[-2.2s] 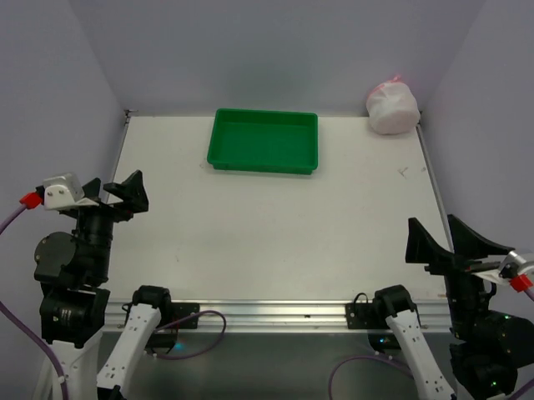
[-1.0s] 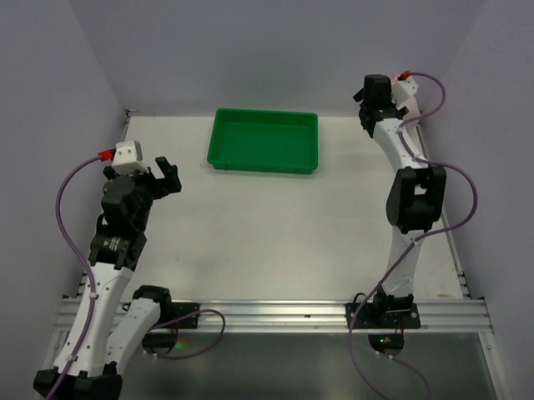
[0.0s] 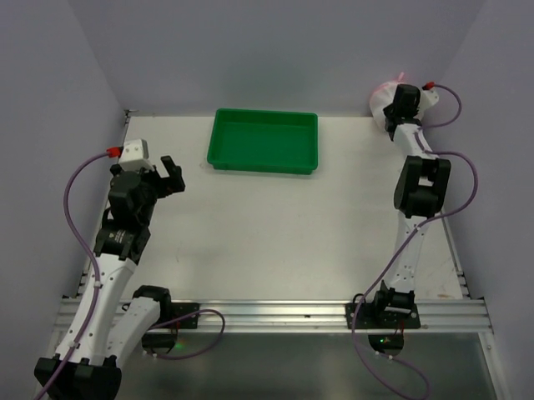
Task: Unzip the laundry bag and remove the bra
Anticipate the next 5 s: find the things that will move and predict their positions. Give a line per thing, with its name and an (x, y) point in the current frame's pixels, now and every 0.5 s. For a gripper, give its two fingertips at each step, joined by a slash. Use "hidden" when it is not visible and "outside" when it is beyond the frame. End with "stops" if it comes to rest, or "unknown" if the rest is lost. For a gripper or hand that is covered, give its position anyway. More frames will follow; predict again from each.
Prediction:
white mesh laundry bag with pink zipper: (396, 106) (336, 170) (269, 242) (268, 252) (267, 252) (253, 244) (243, 232) (245, 220) (247, 213) (252, 204) (256, 215)
robot's left gripper: (147, 172)/(179, 167) (144, 172)/(177, 168) (155, 173)/(186, 171) (172, 189)/(200, 188) (183, 199)/(209, 198) (186, 204)/(211, 202) (193, 211)/(216, 207) (214, 230)/(229, 223) (232, 222)/(232, 222) (240, 203)/(240, 203) (243, 214)/(243, 214)
robot's right gripper: (393, 110)/(393, 110) (366, 103)/(366, 103) (290, 215)/(290, 215) (275, 225)/(293, 212) (260, 266)/(272, 247) (252, 251)/(252, 250) (249, 211)/(250, 211) (249, 202)/(249, 202) (261, 209)/(261, 209) (276, 232)/(297, 224) (270, 201)/(290, 188)

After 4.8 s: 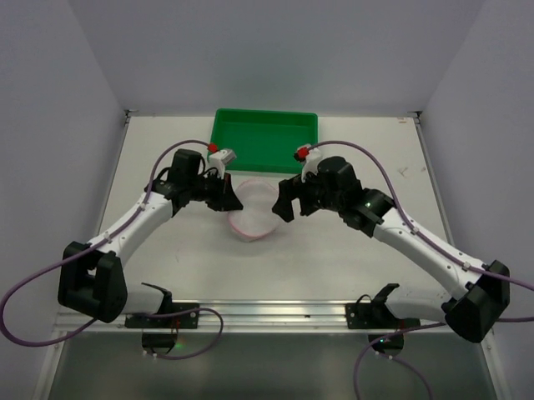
white mesh laundry bag with pink zipper: (255, 209) (259, 222) (259, 225) (268, 214) (267, 207) stops
robot's left gripper: (242, 207)/(243, 207) (245, 217)/(245, 217) (226, 203)/(247, 209) (227, 229)/(243, 222) (252, 226)/(263, 219) (259, 217)/(259, 217) (259, 216)/(259, 216) (260, 214)/(260, 214) (259, 213)/(259, 213) (259, 212)/(259, 212) (254, 214)/(254, 214)
robot's right gripper: (274, 209)/(296, 196) (264, 212)/(277, 201) (270, 216)/(270, 216) (280, 208)/(280, 208) (278, 200)/(278, 200) (278, 206)/(279, 206) (275, 211)/(289, 208) (260, 235)/(269, 233) (256, 235)/(264, 233) (259, 228)/(265, 227) (284, 223)/(284, 223)

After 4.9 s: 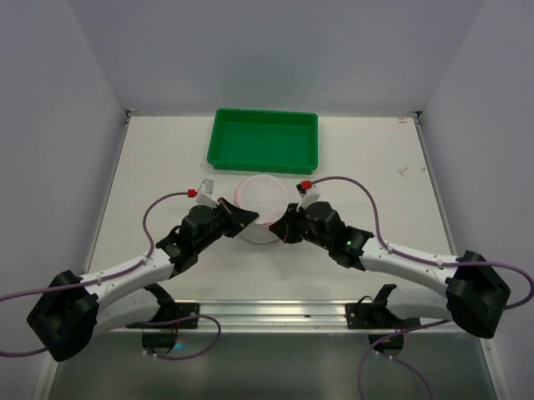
white mesh laundry bag with pink zipper: (263, 208) (268, 208) (270, 206) (272, 204) (273, 204) (272, 205) (270, 206) (271, 207) (267, 204) stops
robot's left gripper: (256, 214)/(256, 213) (252, 212)/(252, 212) (238, 202)/(259, 199) (246, 223)/(259, 217) (242, 220)/(254, 212) (250, 216)/(256, 212) (250, 206)/(250, 206) (251, 203)/(252, 203) (242, 191)/(262, 187) (232, 218)/(248, 209) (250, 211)/(250, 211)
robot's right gripper: (271, 226)/(271, 226) (297, 225)/(297, 225) (262, 232)/(262, 232) (255, 225)/(255, 225) (254, 222)/(254, 222) (254, 223)/(254, 223) (293, 219)/(293, 219) (296, 220)/(296, 220) (257, 230)/(257, 230) (249, 224)/(249, 224) (248, 225)/(248, 225)

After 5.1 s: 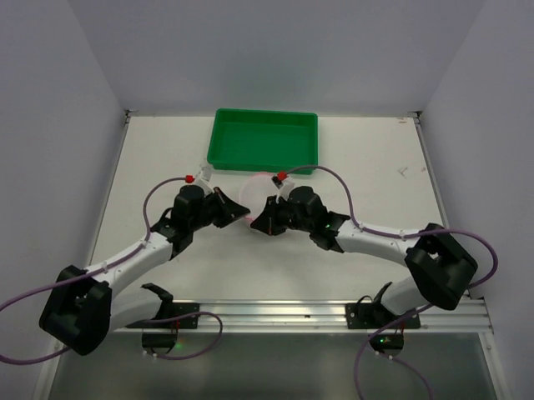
white mesh laundry bag with pink zipper: (266, 202) (265, 207) (259, 210) (251, 211) (247, 212) (248, 212) (256, 208) stops
robot's left gripper: (248, 210)/(248, 210) (248, 212)/(248, 212) (233, 217)/(253, 214) (216, 224)/(236, 213) (214, 237)/(231, 223) (243, 232)/(245, 230) (246, 224)/(246, 224) (222, 228)/(243, 218) (212, 207)/(231, 201) (229, 195)/(239, 194) (234, 188)/(236, 189)
robot's right gripper: (252, 224)/(252, 224) (295, 210)/(295, 210) (277, 224)/(277, 224) (257, 234)/(257, 234) (254, 232)/(254, 232) (255, 234)/(255, 234) (280, 219)/(280, 219) (280, 222)/(298, 216) (288, 224)/(307, 215) stops

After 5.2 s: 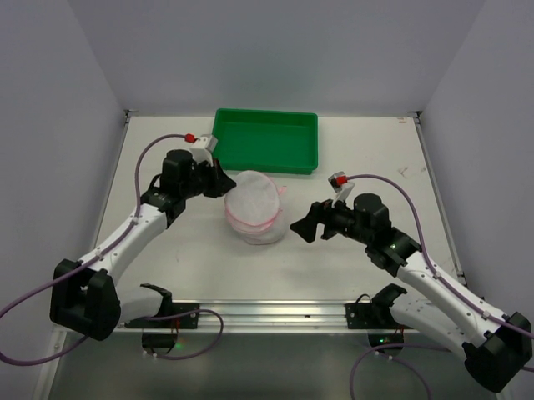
white mesh laundry bag with pink zipper: (256, 208) (261, 210) (271, 217) (278, 226) (278, 226) (280, 225) (281, 224) (280, 227) (278, 237) (275, 248) (275, 247)
white bra: hidden (257, 215) (261, 212) (258, 212) (257, 212) (258, 213) (259, 214) (257, 209) (251, 201) (245, 190) (265, 148)
robot's left gripper: (235, 183)/(235, 183) (267, 168)/(268, 168) (317, 195)/(326, 197) (289, 181)/(304, 181) (215, 189)/(240, 185) (229, 205)/(232, 205) (238, 213)/(238, 213) (237, 215)/(237, 215) (240, 210)/(240, 210) (241, 217)/(241, 217) (236, 222)/(236, 222)
robot's right gripper: (291, 225)/(309, 216) (303, 219)/(322, 211) (331, 213)/(354, 208) (322, 211)/(344, 206) (266, 210)/(287, 200) (242, 215)/(262, 204) (254, 208)/(262, 204) (261, 207)/(261, 207) (255, 190)/(256, 190) (248, 178)/(249, 177) (280, 109)/(280, 109)

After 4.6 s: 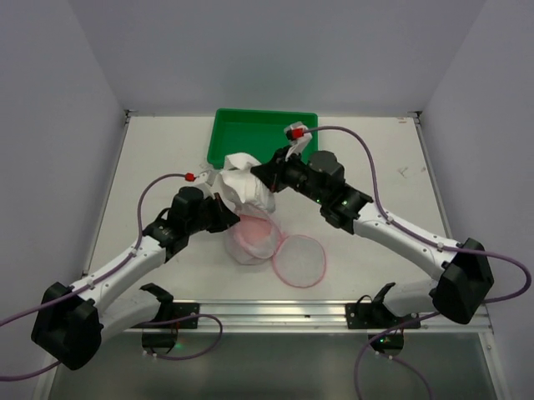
white bra: (245, 184) (269, 139) (276, 139) stops
pink bra: (253, 233) (253, 233) (253, 233) (253, 233) (253, 233) (252, 233) (256, 228) (260, 225) (261, 227) (262, 227) (266, 227)
robot's left gripper: (239, 218)/(239, 218) (236, 222)/(236, 222) (237, 224)/(237, 224) (236, 224)/(236, 224) (234, 223)/(234, 223) (231, 220)/(231, 220) (220, 199)/(237, 197) (250, 213)/(269, 214) (250, 224)/(274, 225) (262, 227)/(263, 227) (267, 228)/(267, 228)
robot's right gripper: (253, 168)/(253, 168) (279, 110)/(280, 110) (281, 125)/(282, 125) (276, 136)/(300, 133) (270, 225)/(292, 221) (272, 231)/(277, 230) (276, 223)/(276, 223) (279, 221)/(279, 221) (279, 221)/(279, 221) (279, 223)/(279, 223) (283, 227)/(283, 227)

